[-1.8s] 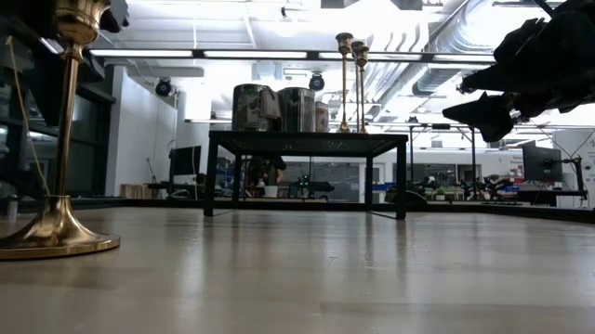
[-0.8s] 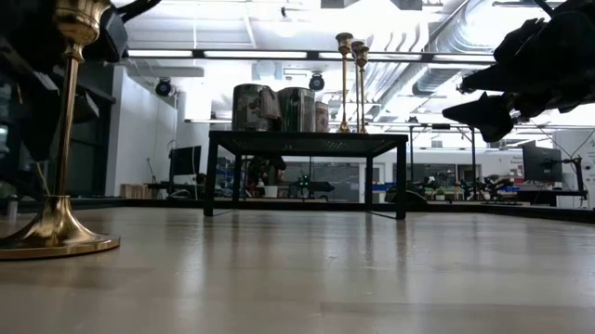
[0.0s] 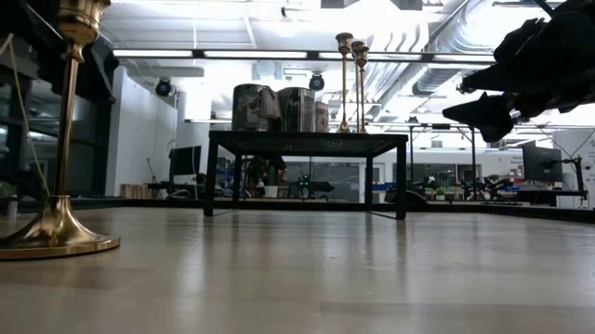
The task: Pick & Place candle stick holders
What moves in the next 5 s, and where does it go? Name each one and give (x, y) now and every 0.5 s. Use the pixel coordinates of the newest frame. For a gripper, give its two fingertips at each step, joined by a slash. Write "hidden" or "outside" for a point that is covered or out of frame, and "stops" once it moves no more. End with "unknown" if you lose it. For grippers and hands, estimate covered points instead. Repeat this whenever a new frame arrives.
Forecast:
brass candlestick holder: (64, 132) (64, 132) (66, 130) (72, 126) (78, 121) (150, 91) (238, 53) (291, 39) (346, 38) (367, 35) (363, 35)
robot's left gripper: (101, 88)/(15, 14) (129, 76)/outside (121, 65)/(71, 16) (112, 55)/(82, 24) (107, 52)/(83, 28) outside outside outside outside outside outside
robot's right gripper: (462, 87)/(443, 114) (462, 87)/(443, 114) (462, 87)/(443, 114) (462, 87)/(443, 114) (462, 87)/(443, 114) (497, 57)/(456, 94) (494, 27)/(455, 75) (486, 3)/(452, 58) (446, 1)/(423, 47) (399, 9)/(390, 45) (365, 13)/(368, 45)

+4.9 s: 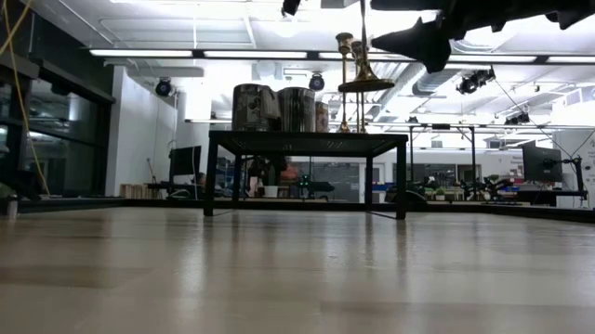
brass candlestick holder: (363, 35) (363, 36) (363, 36) (363, 36) (363, 36) (363, 36) (363, 37) (362, 42) (358, 51) (361, 58) (363, 60)
robot's right gripper: (371, 8)/(371, 42) (357, 17)/(361, 51) (356, 0)/(357, 31) (356, 6)/(357, 26) (354, 12)/(354, 25) (354, 13)/(354, 17) (354, 12)/(354, 16) (354, 14)/(354, 17) (352, 20)/(352, 24) stops

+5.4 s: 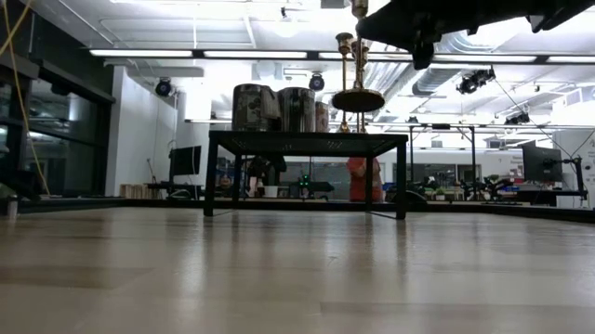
brass candlestick holder: (359, 58) (369, 69) (378, 80) (380, 86) stops
robot's left gripper: outside outside outside (234, 4)/outside (209, 11)/outside stops
robot's right gripper: (355, 28)/(356, 31) (373, 38)/(374, 40) (377, 59)/(378, 61) (378, 68)/(380, 69) (381, 76)/(383, 77) (381, 81)/(383, 82) (381, 81)/(382, 82) (379, 70)/(380, 72) (377, 75)/(379, 76) (369, 83)/(370, 84) (367, 83)/(368, 84)

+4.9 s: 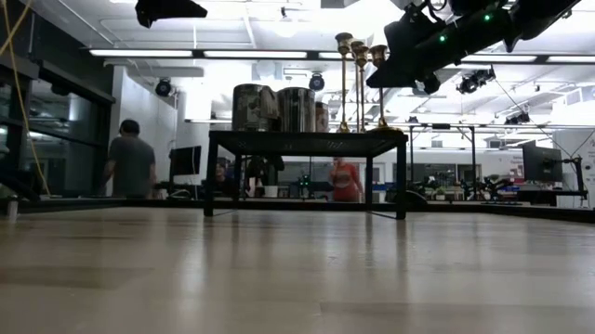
robot's left gripper: (208, 9)/outside (208, 9)/outside (208, 9)/outside (208, 10)/outside (207, 10)/outside (189, 9)/(189, 6) (184, 27)/(184, 27) (164, 46)/(164, 46) (158, 53)/(158, 53) stops
robot's right gripper: (367, 83)/(368, 84) (366, 82)/(369, 85) (366, 84)/(374, 89) (381, 79)/(389, 86) (400, 96)/(405, 102) (409, 107)/(410, 108) (413, 111)/(414, 112) (404, 122)/(406, 123) (399, 128)/(401, 129) (394, 131)/(396, 132) (400, 124)/(402, 125)

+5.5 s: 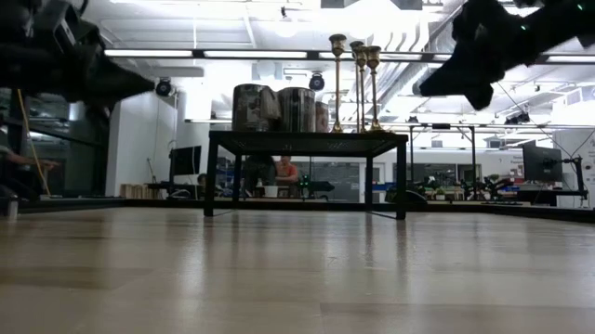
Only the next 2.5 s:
robot's right gripper: (419, 90)/(420, 92) (437, 90)/(437, 93) (453, 86)/(452, 90) (457, 83)/(455, 87) (454, 85)/(452, 88) (455, 110)/(454, 112)

